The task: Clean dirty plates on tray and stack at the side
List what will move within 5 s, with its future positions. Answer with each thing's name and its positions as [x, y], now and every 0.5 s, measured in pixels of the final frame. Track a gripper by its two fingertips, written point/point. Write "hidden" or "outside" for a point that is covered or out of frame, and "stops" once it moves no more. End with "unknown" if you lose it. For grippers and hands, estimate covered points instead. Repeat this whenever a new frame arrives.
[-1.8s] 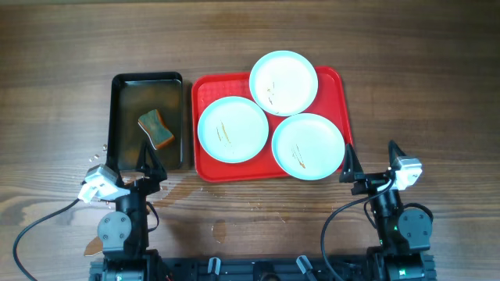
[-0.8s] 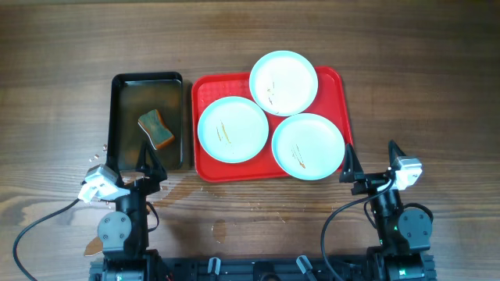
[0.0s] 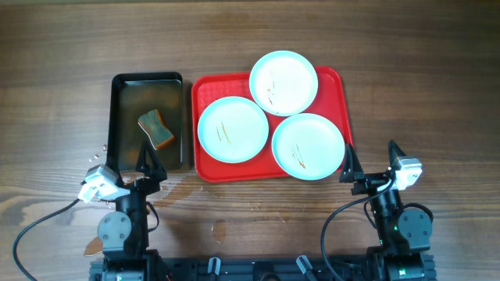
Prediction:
green and orange sponge: [156, 129] [156, 129] [156, 129] [156, 129] [156, 129] [156, 129] [156, 129] [156, 129] [157, 129] [161, 116] [159, 112]
light blue plate: [233, 130] [233, 130] [233, 130] [233, 130] [233, 130] [233, 130] [230, 126] [226, 122] [225, 125] [228, 127] [229, 128]
light blue plate: [284, 83] [284, 83] [284, 83] [284, 83] [284, 83] [284, 83] [287, 82] [292, 81] stops
robot's left gripper: [112, 157]/[144, 143] [112, 157]/[144, 142] [113, 156]/[145, 142] [122, 148]/[157, 139] [125, 136]/[162, 114] [137, 133]/[171, 113] [129, 128]/[163, 108] [139, 129]/[163, 108] [154, 133]/[160, 130] [158, 131]/[158, 131] [154, 113]/[154, 113]
robot's right gripper: [349, 144]/[388, 141] [349, 144]/[388, 141] [349, 144]/[388, 142] [338, 140]/[376, 127] [299, 104]/[328, 103] [254, 118]/[274, 119] [257, 121]/[269, 122] [257, 125]/[257, 125] [258, 131]/[258, 131] [263, 133]/[263, 133] [262, 133]/[263, 133]

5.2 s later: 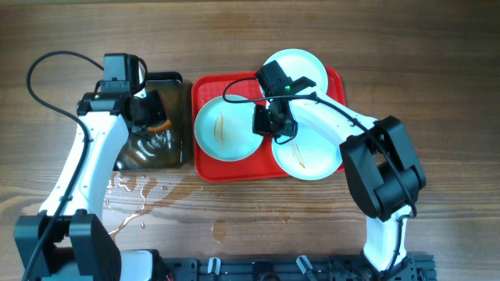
green and orange sponge: [156, 114] [187, 114] [215, 117] [233, 130] [225, 121] [223, 132] [221, 144] [208, 123] [190, 114] [164, 118] [147, 116]
light blue plate: [229, 128] [229, 128] [229, 127] [230, 124] [229, 124] [230, 127] [231, 130] [230, 124] [227, 118] [238, 98] [257, 75]
robot's left gripper: [154, 113]/[154, 113] [155, 113]/[155, 113] [215, 123]/[215, 123] [233, 132]/[233, 132] [218, 133]/[218, 133] [231, 123]/[231, 123] [219, 148]/[219, 148] [213, 128]/[213, 128] [195, 115]/[195, 115] [147, 118]/[147, 117] [141, 114]/[141, 113]
robot's right gripper: [262, 133]/[263, 133] [262, 133]/[262, 133] [262, 132]/[262, 132] [262, 130]/[262, 130] [262, 130]/[262, 130] [262, 129]/[262, 129] [262, 129]/[262, 129] [261, 127]/[261, 127] [256, 121]/[264, 123] [265, 103]/[266, 103] [287, 75]/[288, 75]

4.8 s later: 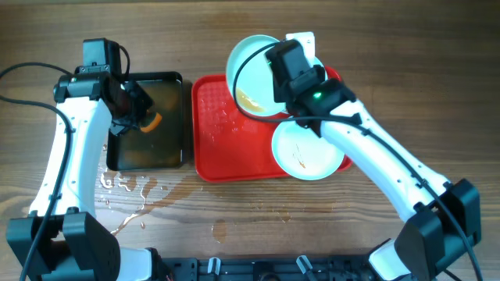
green and orange sponge: [147, 116] [147, 116] [147, 116] [147, 116] [147, 116] [147, 116] [147, 116] [147, 116] [155, 113] [185, 103] [200, 108]
light blue plate: [260, 76] [252, 73] [254, 75] [391, 98] [401, 108] [404, 111] stops
light blue plate: [308, 146] [308, 146] [308, 146] [308, 146] [308, 146] [308, 146] [308, 146] [253, 139] [241, 134] [235, 133] [233, 134]
robot's left gripper: [141, 114]/[141, 114] [141, 113]/[141, 113] [141, 113]/[141, 113] [141, 113]/[141, 113] [141, 113]/[141, 113] [141, 113]/[141, 113] [141, 113]/[141, 113] [141, 113]/[141, 113] [151, 110]/[151, 110] [179, 100]/[179, 100] [202, 112]/[202, 112]
robot's right gripper: [297, 73]/[297, 73] [284, 75]/[284, 75] [291, 79]/[292, 79] [430, 114]/[430, 114] [426, 120]/[440, 135] [342, 121]/[359, 127] [333, 149]/[340, 151] [289, 141]/[289, 141] [270, 141]/[282, 145] [262, 134]/[269, 135] [267, 135]/[267, 135]

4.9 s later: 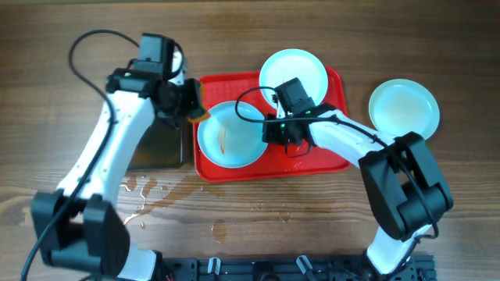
green and orange sponge: [196, 104] [216, 126] [224, 140] [225, 147] [222, 138] [231, 144] [230, 133] [245, 131] [220, 136] [200, 112] [189, 106]
light blue plate: [233, 134] [234, 133] [235, 135] [234, 137] [234, 135] [236, 137] [236, 131] [234, 133] [232, 141] [233, 135] [244, 121]
robot's left gripper: [195, 104]/[195, 104] [225, 136]/[225, 136] [230, 120]/[230, 120] [227, 148]/[227, 148] [221, 135]/[221, 135] [224, 154]/[224, 154] [225, 121]/[225, 121] [246, 132]/[246, 132] [215, 139]/[215, 139] [202, 121]/[202, 121] [174, 105]/[174, 105]

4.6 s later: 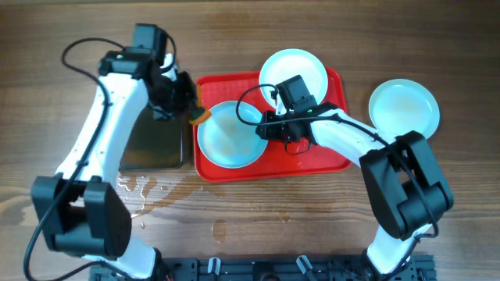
green and orange sponge: [196, 107] [187, 106] [178, 106] [173, 105] stops
light blue plate: [233, 134] [247, 117] [261, 101] [266, 92] [290, 95] [353, 99] [417, 105] [403, 110] stops
light blue plate: [294, 81] [294, 81] [294, 81] [294, 81] [294, 81] [294, 81] [294, 81] [290, 86] [281, 98] [272, 110] [265, 116]
robot's left gripper: [195, 108]/[195, 108] [173, 104]/[173, 104] stops
robot's right gripper: [258, 131]/[268, 133] [262, 134]/[262, 134] [315, 105]/[316, 105] [297, 92]/[297, 92] [293, 103]/[293, 103] [399, 98]/[399, 98] [447, 131]/[449, 133] [366, 93]/[379, 100] [320, 99]/[325, 101] [304, 117]/[304, 117] [286, 95]/[299, 94]

